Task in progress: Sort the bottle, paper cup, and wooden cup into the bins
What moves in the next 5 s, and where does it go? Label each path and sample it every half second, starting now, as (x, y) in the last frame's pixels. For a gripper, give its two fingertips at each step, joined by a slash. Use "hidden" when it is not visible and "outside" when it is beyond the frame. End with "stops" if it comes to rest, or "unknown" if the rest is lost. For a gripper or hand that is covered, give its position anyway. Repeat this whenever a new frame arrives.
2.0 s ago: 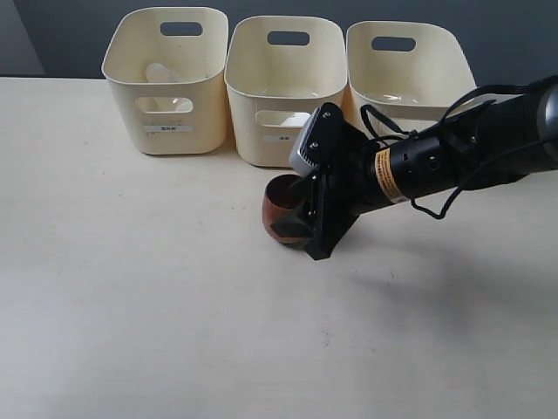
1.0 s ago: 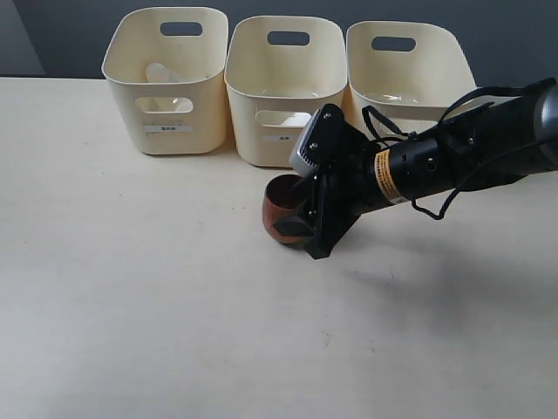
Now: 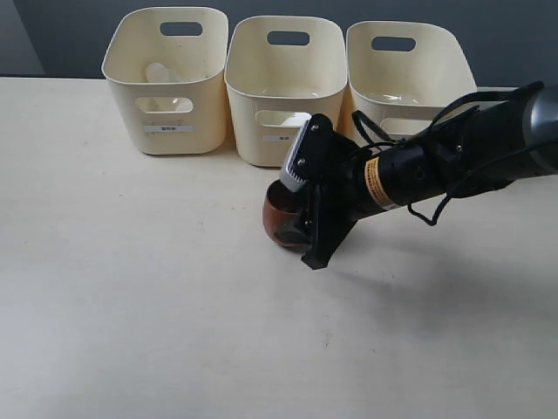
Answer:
brown wooden cup: (288, 212) (289, 215) (294, 204) (291, 203) (293, 120) hidden (412, 17) (412, 75) (415, 85) (419, 89) (412, 89)
robot's right gripper: (277, 238)/(290, 201) (279, 231)/(287, 208) (285, 224)/(288, 218) (281, 223)/(284, 217) (270, 142)/(274, 136) (359, 34)/(367, 28) (390, 21)/(397, 16) (395, 60)/(401, 59) (398, 71)/(404, 70) (402, 76)/(408, 75) (393, 74)/(399, 73)

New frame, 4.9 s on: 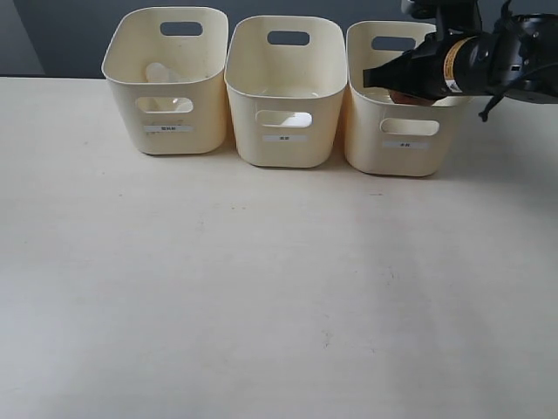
brown wooden cup: (412, 88) (410, 92) (406, 95) (403, 98) (395, 108) (384, 97) (378, 91) (378, 91) (378, 92) (376, 89) (375, 85)
robot's right gripper: (393, 74)/(400, 73) (391, 76)/(398, 76) (392, 84)/(398, 83) (381, 85)/(389, 84) (372, 87)/(401, 83) (385, 61)/(387, 60) (439, 17)/(439, 17) (502, 8)/(502, 8) outside outside outside

